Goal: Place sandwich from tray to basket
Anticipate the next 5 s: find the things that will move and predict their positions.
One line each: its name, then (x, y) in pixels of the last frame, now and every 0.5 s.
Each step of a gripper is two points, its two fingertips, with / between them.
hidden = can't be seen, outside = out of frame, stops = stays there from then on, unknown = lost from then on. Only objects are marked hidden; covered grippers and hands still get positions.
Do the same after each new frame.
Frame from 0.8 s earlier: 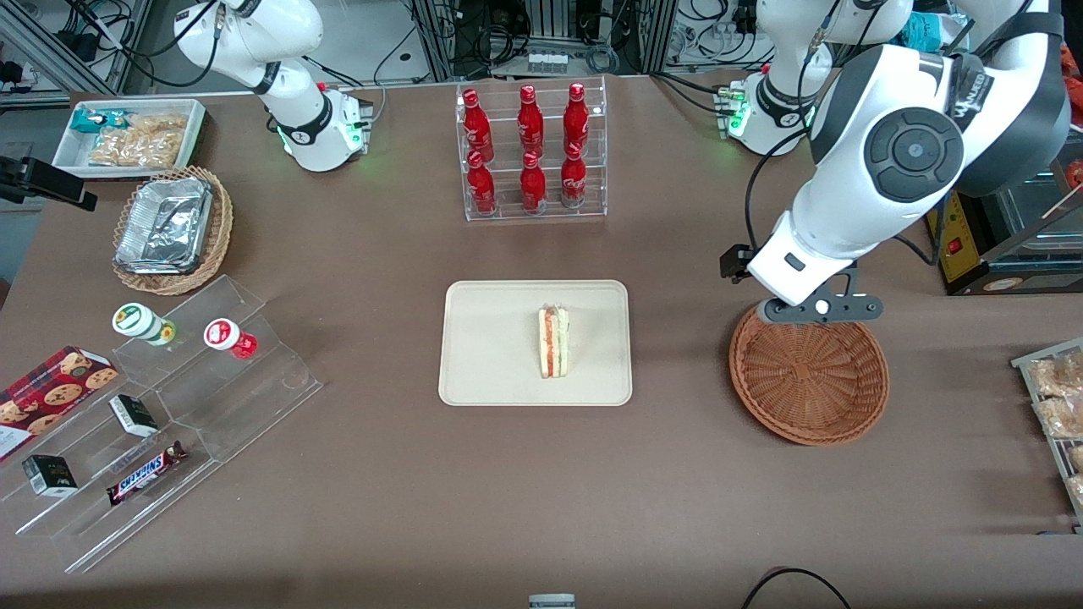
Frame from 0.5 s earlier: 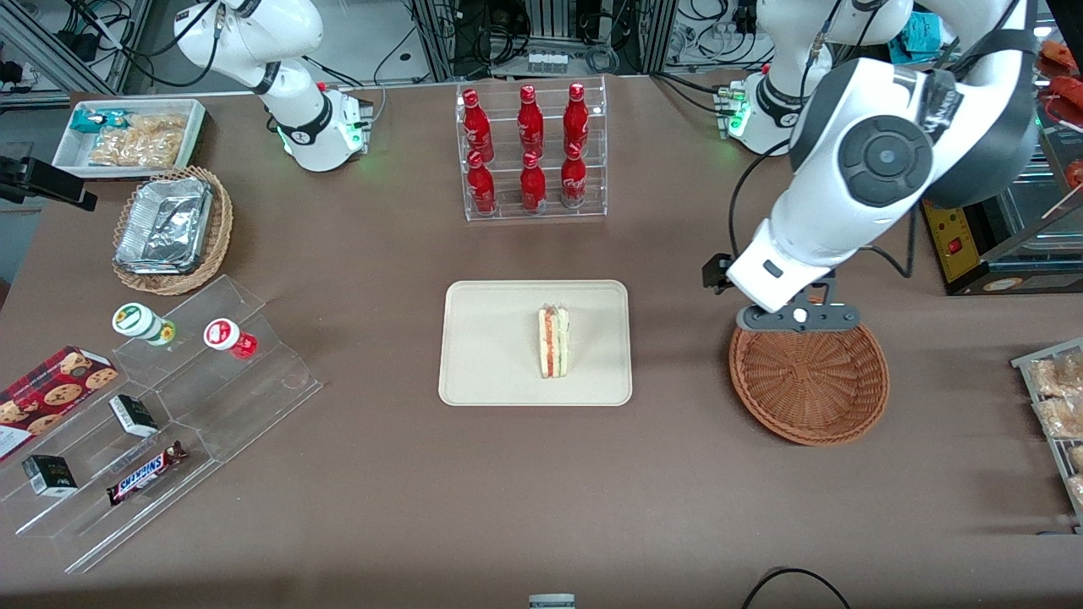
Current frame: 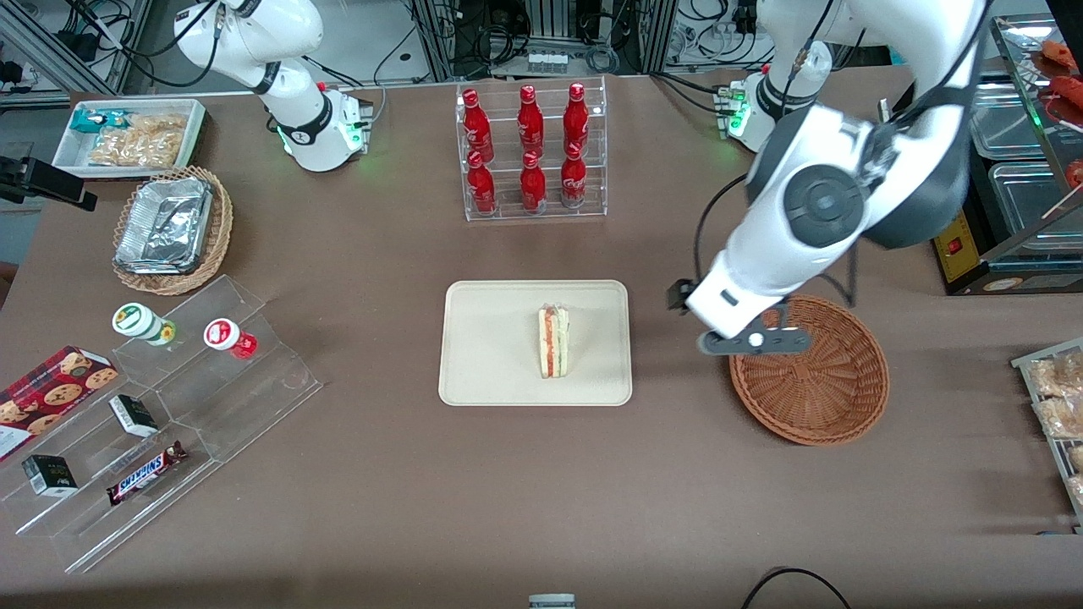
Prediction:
wrapped triangular sandwich: (553, 342) (553, 342) (553, 342) (553, 342) (572, 342) (661, 346) (750, 349) (813, 351) (806, 350) stops
gripper: (684, 309)/(743, 308) (571, 328)/(621, 320) (536, 338)/(581, 327) (528, 336)/(565, 327) (548, 331)/(560, 327) (615, 326)/(623, 323) (801, 322)/(809, 320) (813, 346)/(820, 343) (809, 345)/(818, 340) (799, 354)/(834, 336) (819, 350)/(868, 326)

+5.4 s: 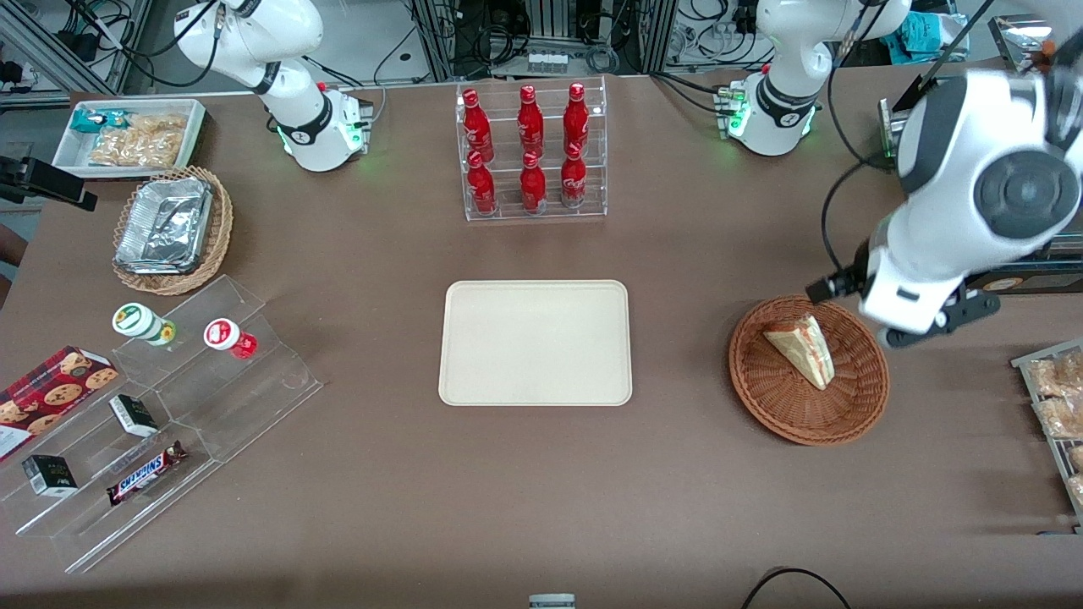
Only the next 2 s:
gripper: (821, 293)/(879, 270) (841, 217)/(911, 199) (841, 225)/(911, 207) (878, 244)/(945, 222) (885, 217)/(954, 196)

